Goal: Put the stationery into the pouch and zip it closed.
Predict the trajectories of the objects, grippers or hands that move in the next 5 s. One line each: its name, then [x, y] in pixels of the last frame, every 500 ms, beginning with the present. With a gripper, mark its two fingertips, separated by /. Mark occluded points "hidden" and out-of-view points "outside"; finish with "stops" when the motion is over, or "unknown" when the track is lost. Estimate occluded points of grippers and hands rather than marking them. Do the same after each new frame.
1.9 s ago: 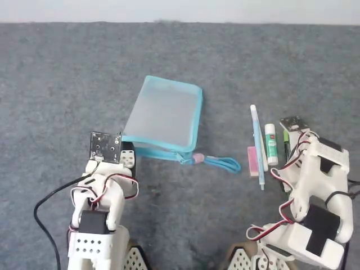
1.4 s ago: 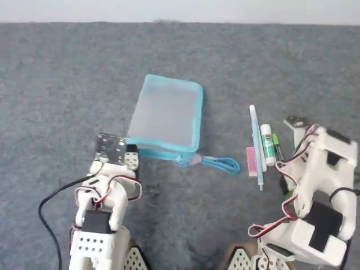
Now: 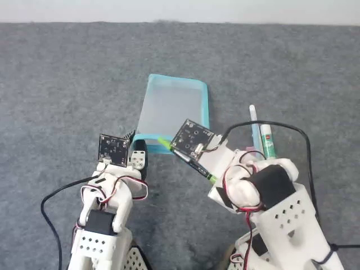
blue-trimmed mesh pouch: [173, 115] [173, 115] [169, 111] [168, 110] [170, 111] [173, 113] [176, 114] stops
green and black pen: [188, 161] [188, 163] [199, 147] [183, 125] [176, 117] [169, 108] [162, 100] stops
green and white glue stick: [268, 145] [268, 145] hidden [268, 145] [268, 145] [268, 145] [268, 145] [268, 144] [267, 144] [259, 146] [228, 157]
left gripper: [135, 130]/[139, 137] [135, 130]/[139, 137] [136, 130]/[141, 137] [141, 130]/[147, 137] stops
right gripper: [201, 174]/[206, 168] [201, 175]/[206, 169] [206, 157]/[212, 151] [191, 135]/[196, 129] [214, 141]/[223, 135] [238, 147]/[249, 142] [262, 153]/[276, 148] [264, 154]/[278, 150] [263, 153]/[277, 150] [257, 156]/[268, 151] [230, 168]/[239, 161]

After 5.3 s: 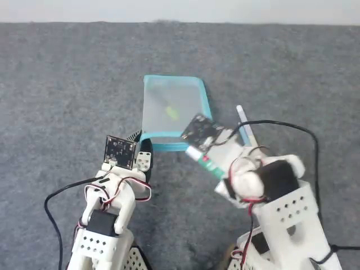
blue-trimmed mesh pouch: [176, 114] [174, 111] [169, 110] [164, 108] [169, 110] [175, 114] stops
green and black pen: [162, 100] [160, 99] [156, 97] hidden hidden [171, 95] stops
green and white glue stick: [209, 164] [187, 149] [182, 137] hidden hidden [162, 97] stops
right gripper: [214, 176]/[222, 168] [193, 161]/[201, 154] [185, 147]/[193, 139] [170, 138]/[180, 129] [182, 134]/[194, 126] [210, 135]/[221, 129] [230, 146]/[242, 140] [250, 158]/[262, 152] [256, 160]/[268, 155] stops

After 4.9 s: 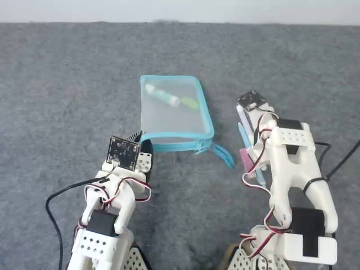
pastel white pen: [251, 138] [252, 137] [257, 137] [253, 142] [230, 147] [207, 152] [190, 162] [190, 162] [192, 146] hidden [165, 116]
pink eraser: [248, 163] [245, 163] [242, 163] [241, 163] hidden hidden [241, 163] [241, 163] hidden [241, 163] hidden
right gripper: [256, 159]/[268, 154] [259, 158]/[269, 154] [264, 157]/[272, 153] [261, 161]/[268, 157] [244, 167]/[251, 163] [227, 174]/[233, 169] [214, 184]/[220, 178] [210, 180]/[216, 174] [194, 155]/[201, 149] [181, 151]/[191, 143] [217, 157]/[228, 150]

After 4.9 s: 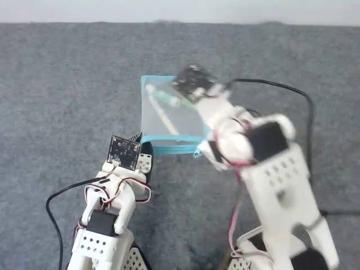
pastel white pen: [164, 117] [168, 114] [169, 113] stops
right gripper: [210, 153]/[222, 146] [243, 173]/[255, 169] [243, 174]/[255, 170] [242, 175]/[254, 171] [242, 175]/[254, 172] [242, 175]/[254, 172] [242, 175]/[254, 172] [243, 175]/[255, 172] [247, 173]/[259, 170] [249, 172]/[260, 170] [251, 170]/[258, 168]

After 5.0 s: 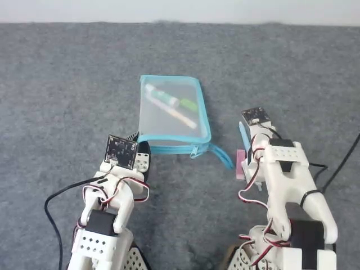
blue-trimmed mesh pouch: [173, 115] [173, 115] [173, 115] [173, 115] [173, 115] [173, 115] [168, 112] [157, 109] [157, 108] [163, 112] [167, 115]
green and black pen: [173, 97] [173, 97] [173, 97] [173, 97] [173, 97] [173, 97] hidden hidden hidden hidden [162, 97]
green and white glue stick: [163, 96] [163, 96] [163, 96] [163, 96] [163, 96] [163, 96] [155, 95] [141, 94] [141, 94] [146, 95] [150, 95]
pastel white pen: [170, 111] [170, 111] [170, 111] [170, 111] [170, 111] [170, 111] [165, 109] [154, 107] [154, 107] [160, 109] [165, 110]
light blue pen: [250, 156] [255, 153] [246, 141] [201, 159] [199, 175] [192, 152] [178, 130] [164, 125] [163, 124] [163, 123] [162, 120]
right gripper: [251, 170]/[258, 168] [256, 169]/[262, 167] [251, 167]/[259, 164] [223, 183]/[228, 178] [219, 192]/[224, 186] [200, 162]/[205, 156] [182, 137]/[187, 132] [170, 134]/[177, 127] [173, 135]/[184, 126] [205, 135]/[216, 129] [225, 148]/[237, 143]

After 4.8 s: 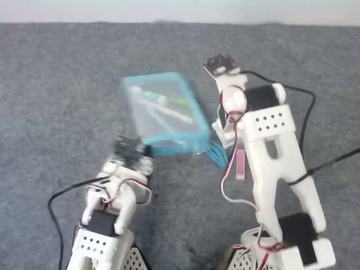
green and black pen: [161, 97] [163, 96] [170, 102] [167, 100] stops
green and white glue stick: [149, 96] [150, 95] [160, 99] [156, 97] stops
light blue pen: [163, 123] [161, 117] stops
pink eraser: [241, 164] hidden hidden hidden hidden hidden hidden hidden [231, 158] [186, 156] hidden
left gripper: [142, 137]/[147, 143] [143, 138]/[148, 144] [119, 130]/[126, 138] [120, 130]/[126, 137] [120, 130]/[126, 137] [120, 130]/[126, 137] [120, 130]/[126, 137] [120, 130]/[126, 137] [120, 130]/[126, 137] [120, 130]/[126, 137] [124, 130]/[130, 138]
right gripper: [224, 136]/[236, 130] [227, 167]/[239, 162] [227, 173]/[240, 168] [228, 175]/[241, 170] [229, 175]/[242, 170] [231, 173]/[245, 169] [235, 171]/[247, 169] [240, 171]/[250, 168] [231, 168]/[240, 164] [189, 166]/[197, 159] [167, 159]/[175, 152]

